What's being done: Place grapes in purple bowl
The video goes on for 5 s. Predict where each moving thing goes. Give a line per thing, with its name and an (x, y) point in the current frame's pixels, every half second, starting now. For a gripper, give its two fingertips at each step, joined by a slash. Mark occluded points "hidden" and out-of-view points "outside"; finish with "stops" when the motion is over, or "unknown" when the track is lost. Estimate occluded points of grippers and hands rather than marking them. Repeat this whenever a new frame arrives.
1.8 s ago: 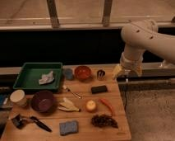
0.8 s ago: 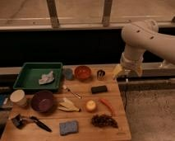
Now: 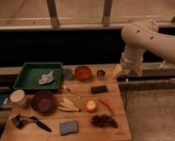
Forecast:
robot's right gripper: (115, 80)/(136, 76) (112, 80)/(133, 75) (97, 91)/(114, 81) (95, 94)/(112, 83) (92, 100)/(107, 88) (90, 115)/(104, 104) (89, 118)/(103, 107) (88, 121)/(102, 110) (90, 124)/(103, 113) (93, 127)/(105, 117) (95, 127)/(105, 119)

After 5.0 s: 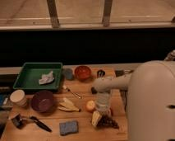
bunch of dark grapes: (105, 122) (104, 126) (100, 118) (95, 109) (87, 99) (84, 96) (81, 94) (66, 92) (50, 93) (34, 95) (38, 92)
robot's right gripper: (95, 127)/(105, 119) (98, 126)/(101, 124) (100, 122)/(100, 121) (98, 107)/(99, 107) (89, 96)/(89, 95) (88, 95)/(89, 95) (86, 94)/(86, 93) (67, 90)/(68, 89) (47, 91)/(48, 90) (37, 93)/(37, 93) (42, 91)/(42, 90)

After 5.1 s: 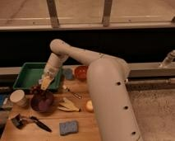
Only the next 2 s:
bunch of dark grapes: (39, 91) (39, 92) (39, 92) (42, 97) (42, 102)
robot's right gripper: (42, 92)/(42, 89) (42, 92)/(42, 90) (41, 95)/(42, 87) (42, 95)/(42, 86) (42, 95)/(42, 86)

